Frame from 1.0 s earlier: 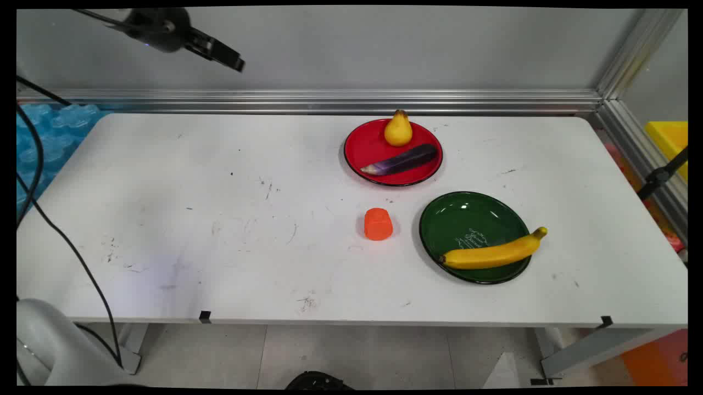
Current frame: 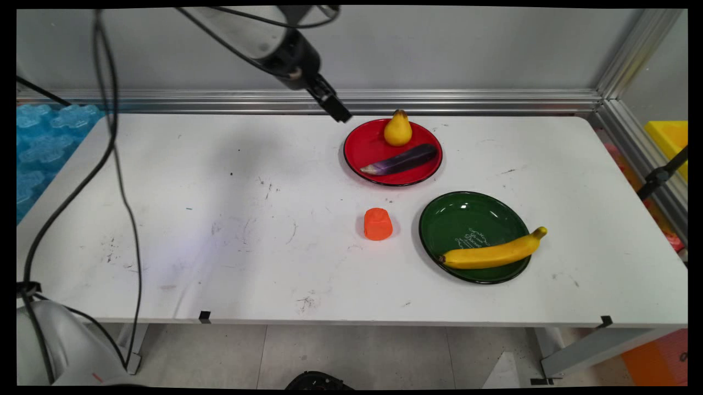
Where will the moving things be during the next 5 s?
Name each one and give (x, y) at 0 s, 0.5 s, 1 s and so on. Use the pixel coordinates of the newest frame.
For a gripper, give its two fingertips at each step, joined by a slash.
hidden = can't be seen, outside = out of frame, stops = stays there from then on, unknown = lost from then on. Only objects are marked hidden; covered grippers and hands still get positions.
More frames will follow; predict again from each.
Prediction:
purple eggplant: (401, 161) (401, 161) (401, 161) (401, 161) (401, 161) (400, 158) (397, 148) (391, 143) (375, 153) (360, 179) (358, 216)
black robot gripper: (344, 123)/(350, 115) (377, 140)/(382, 133) (397, 155)/(400, 146) (406, 162)/(407, 152) (409, 168)/(408, 155) (409, 168)/(407, 154) (404, 157)/(402, 144) (396, 151)/(394, 138) (375, 162)/(375, 149) (353, 191)/(356, 176) (348, 228)/(351, 213)

